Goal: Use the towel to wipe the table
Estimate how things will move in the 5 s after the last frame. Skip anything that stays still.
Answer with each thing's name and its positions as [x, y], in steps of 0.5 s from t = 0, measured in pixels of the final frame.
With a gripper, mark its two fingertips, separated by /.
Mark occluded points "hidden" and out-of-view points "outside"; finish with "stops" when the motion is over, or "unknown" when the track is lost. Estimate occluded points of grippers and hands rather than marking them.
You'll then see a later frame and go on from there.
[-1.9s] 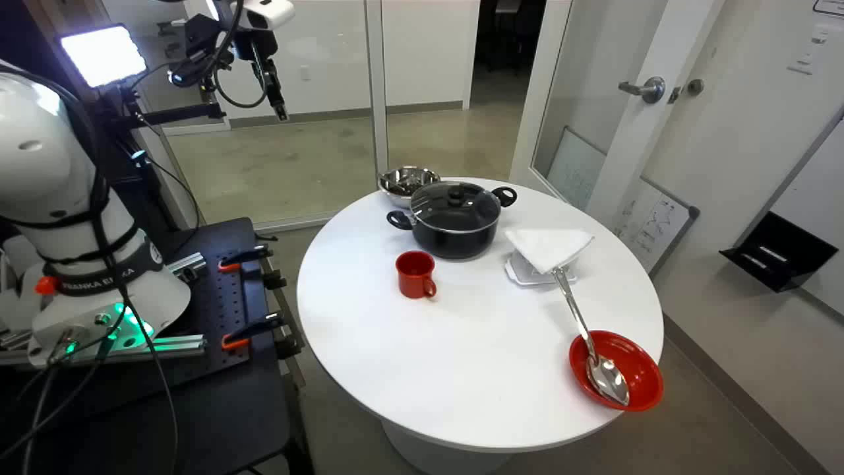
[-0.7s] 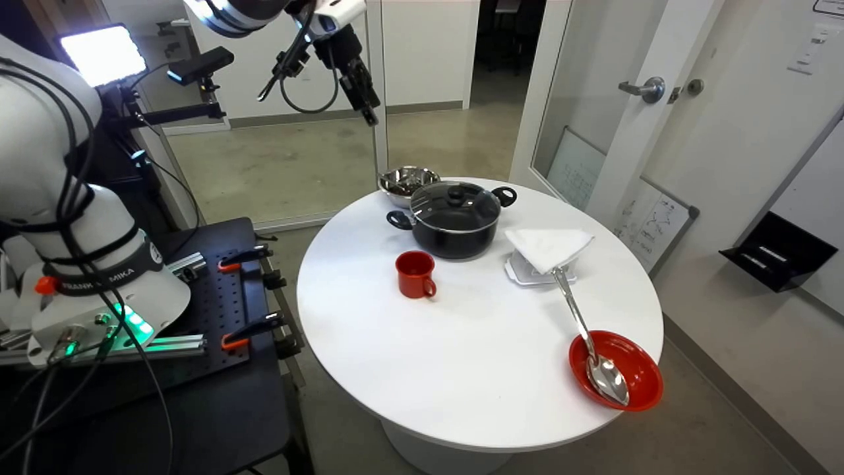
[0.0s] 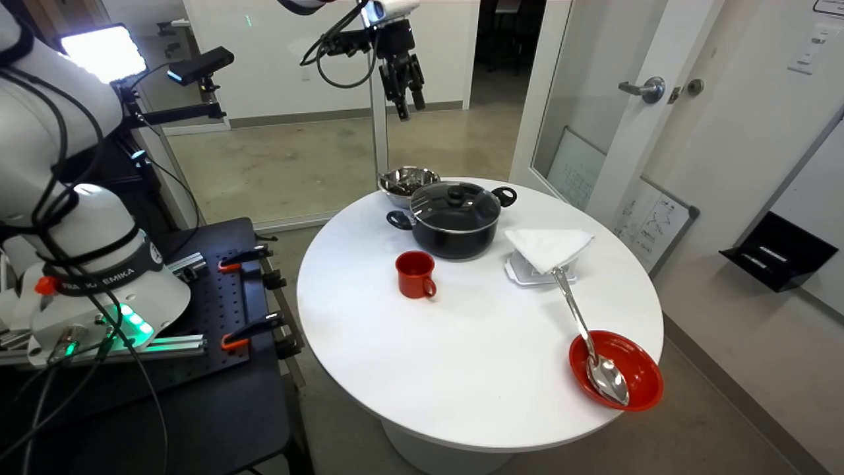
gripper: [409, 119]/[422, 108] [416, 124]/[432, 112] [450, 165]/[471, 150] [477, 195]/[496, 181] [498, 206]/[517, 193] [502, 207]/[521, 194] [502, 211]/[522, 197] [506, 229]/[522, 214] [506, 243]/[521, 229] [512, 247]/[528, 232] [510, 253]/[525, 237]

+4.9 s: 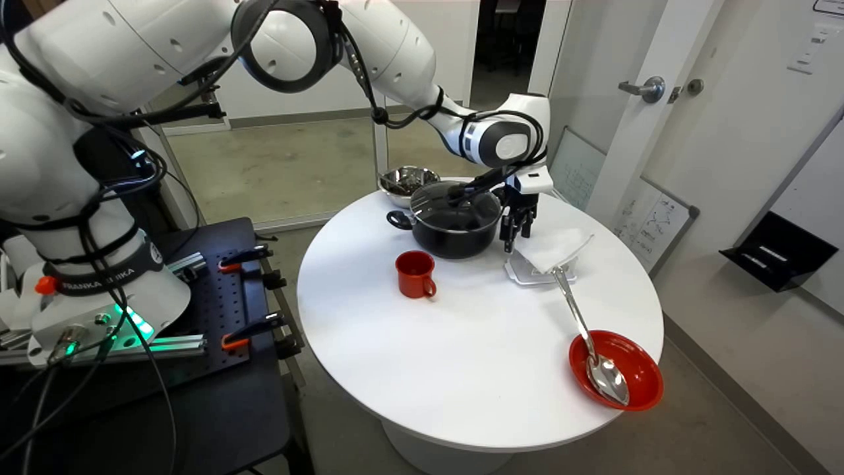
white towel with red stripes: [550, 247] [550, 247] [550, 247] [550, 247] [557, 248] [559, 248] [563, 248] [570, 244] [573, 224] [569, 196] [553, 204]
clear plastic container: [542, 263] [542, 263] [542, 263] [542, 263] [547, 264] [551, 265] [554, 267] [558, 268] stops
gripper: [510, 253]/[525, 237] [511, 253]/[526, 237] [511, 253]/[526, 237] [512, 253]/[526, 237] [518, 255]/[532, 238] [522, 255]/[531, 245] [526, 253]/[527, 251] [537, 248]/[538, 246] [573, 196]/[574, 193] [582, 152]/[582, 150] [561, 169]/[562, 168]

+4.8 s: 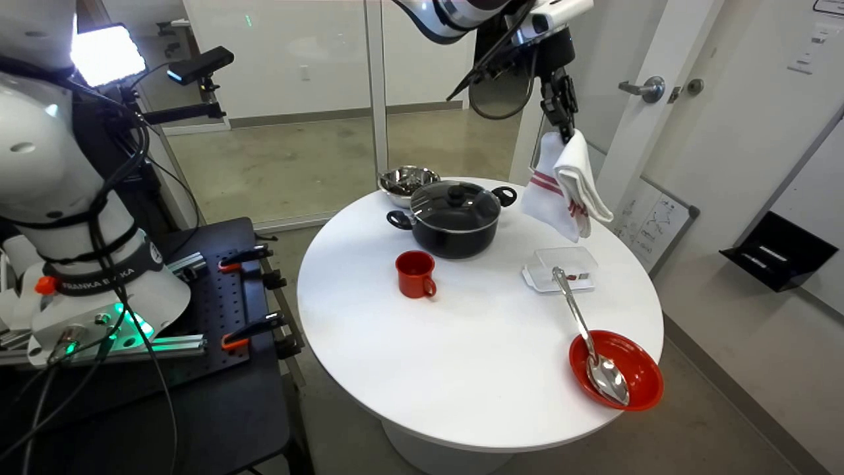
white towel with red stripes: [566, 187] [535, 228] [504, 268] [479, 304] [482, 317] [485, 331] [486, 341] [484, 347] [482, 352] stops
gripper: [572, 144]/[573, 142] [551, 227]/[552, 225] [518, 257]/[519, 256] [484, 269]/[484, 268] [491, 274]/[492, 273] [492, 305]/[493, 304] [487, 316]/[492, 310] [485, 325]/[499, 309] [483, 287]/[506, 271] [492, 285]/[523, 273] [491, 286]/[522, 274]

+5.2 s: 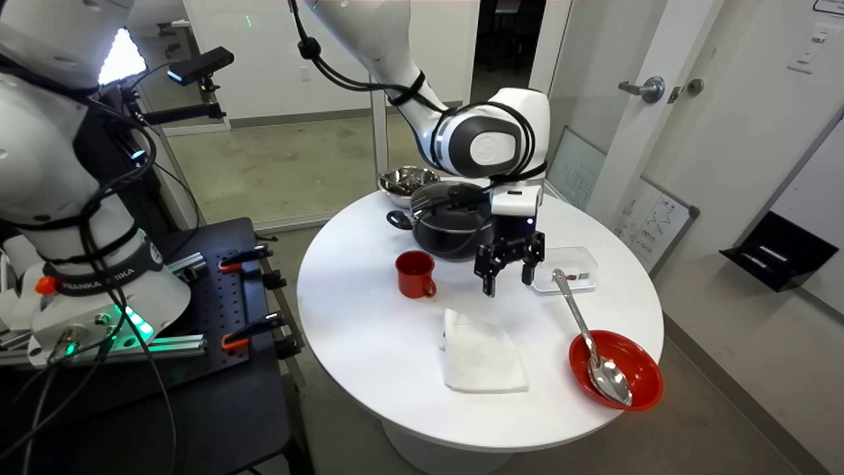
white towel with red stripes: [481, 355] [481, 355] [481, 355] [481, 355] [481, 355] [481, 356] [481, 358] [484, 363] [487, 368] [497, 383] [477, 373]
gripper: [492, 295]/[526, 283] [461, 336]/[501, 323] [417, 346]/[452, 325] [428, 311]/[458, 289] [449, 331]/[481, 310] [452, 345]/[484, 325] [445, 348]/[476, 331] [454, 357]/[478, 344] [462, 359]/[469, 355] [473, 372]/[478, 369] [453, 369]/[458, 365]

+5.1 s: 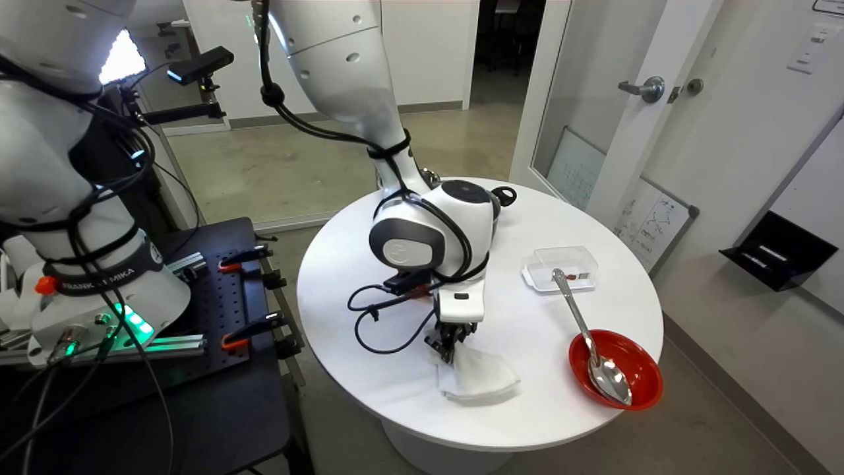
gripper: [449, 361]/[454, 357] [447, 354]/[462, 343] [413, 351]/[450, 340] [410, 341]/[448, 330] [409, 341]/[447, 330] [421, 328]/[462, 322] [422, 334]/[462, 329] [426, 344]/[466, 337] [419, 328]/[457, 319] [405, 345]/[447, 340] [414, 350]/[452, 339]

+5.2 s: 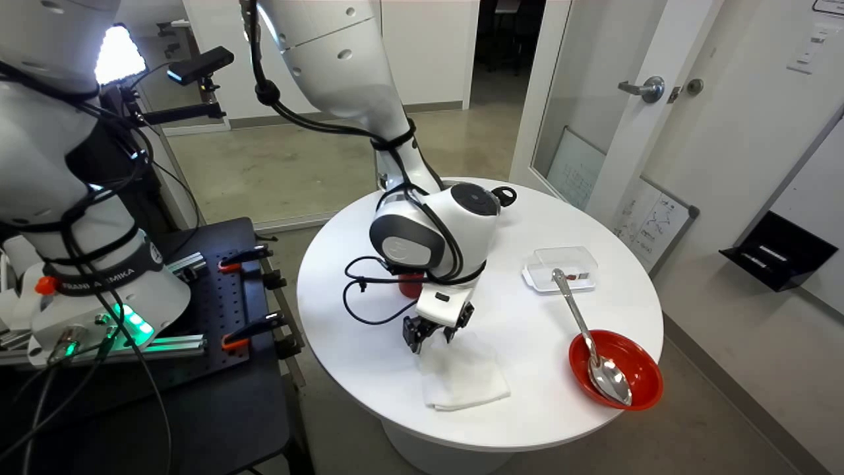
white towel with red stripes: [462, 373] [462, 377] [475, 373] [486, 355] [493, 347] [497, 349] [496, 384] [486, 419] [482, 425] [502, 383] [504, 355]
gripper: [416, 350]/[446, 340] [427, 351]/[435, 348] [446, 351]/[451, 349] [453, 336]/[457, 334] [459, 313]/[463, 310] [461, 326]/[465, 323] [465, 355]/[470, 353] [442, 405]/[448, 405] [449, 401]/[455, 401] [467, 359]/[472, 357] [467, 336]/[470, 332]

